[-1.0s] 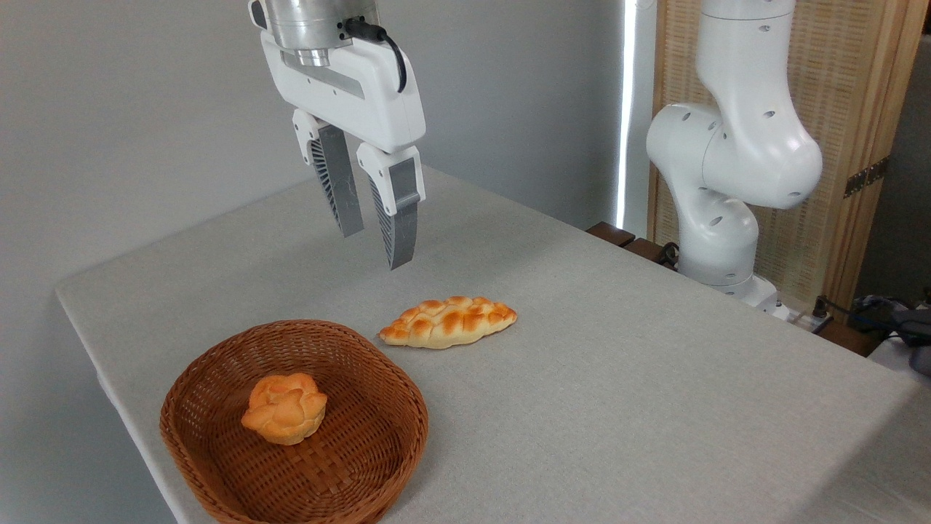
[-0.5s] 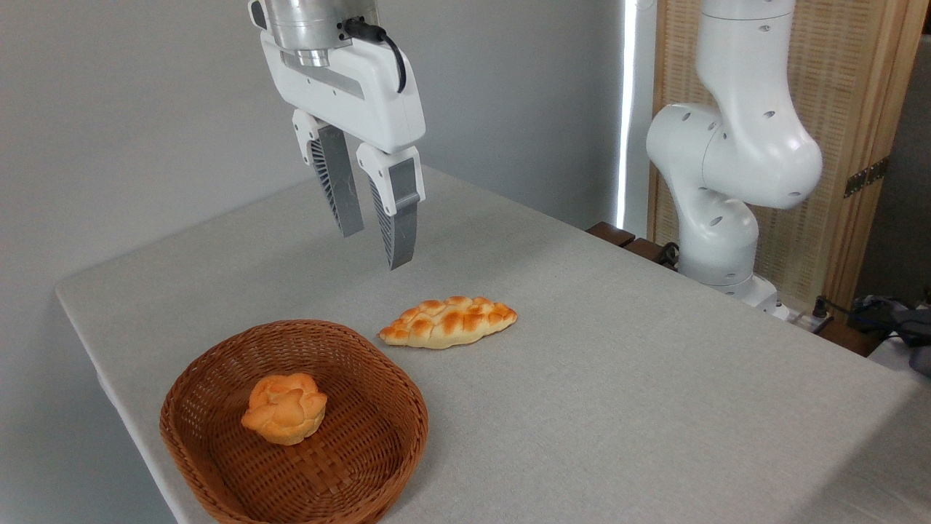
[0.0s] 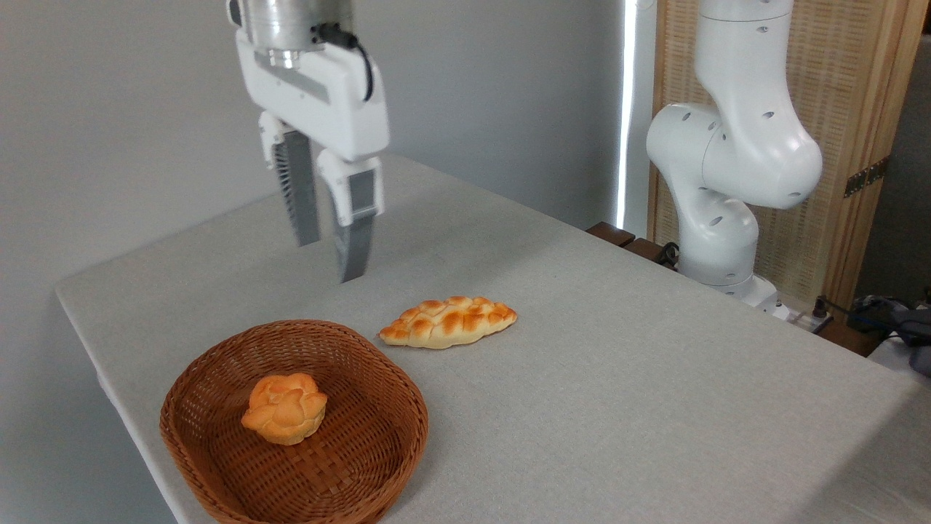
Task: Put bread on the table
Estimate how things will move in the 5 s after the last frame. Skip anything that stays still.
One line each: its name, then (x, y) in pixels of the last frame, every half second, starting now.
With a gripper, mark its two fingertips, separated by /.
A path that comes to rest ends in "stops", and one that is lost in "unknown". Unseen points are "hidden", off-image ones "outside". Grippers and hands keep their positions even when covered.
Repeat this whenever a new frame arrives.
round orange bread roll: (285, 408) (285, 408) (285, 408) (286, 401) (286, 394) (282, 389) (274, 383) (268, 372) (310, 337) (406, 310) (482, 333)
robot gripper: (352, 278)/(308, 243) (307, 344)/(276, 302) (294, 390)/(276, 347) (291, 420)/(286, 378) (286, 426)/(287, 393) (282, 418)/(282, 394) (273, 409)/(274, 386) (267, 396)/(266, 374) (311, 360)/(302, 339) (410, 333)/(395, 312) (487, 355)/(470, 335)

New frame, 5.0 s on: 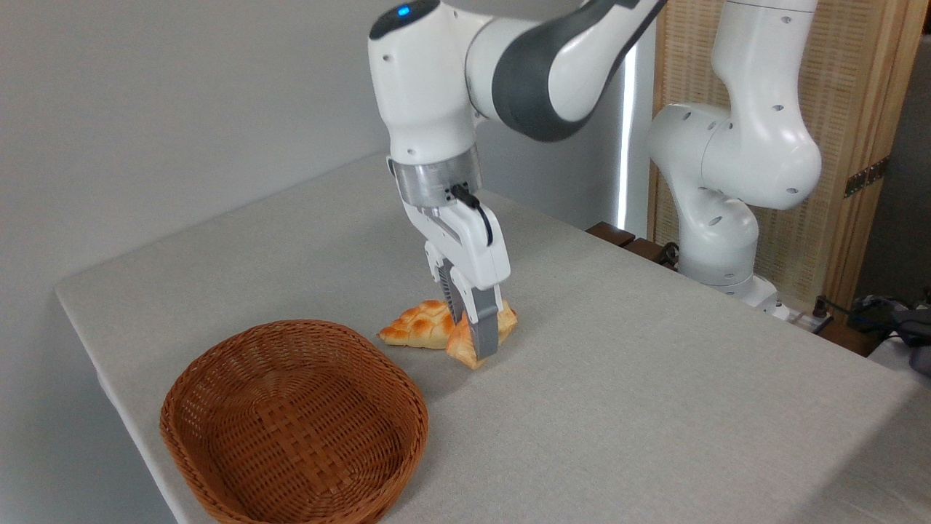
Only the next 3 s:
round orange bread roll: (482, 333) (471, 336) (482, 342) (484, 357) stops
robot gripper: (487, 355)/(470, 335) (479, 360)/(461, 339) (480, 367)/(460, 338) (457, 362)/(434, 323) (431, 322)/(388, 285) (375, 275)/(329, 243) (375, 268)/(327, 239)

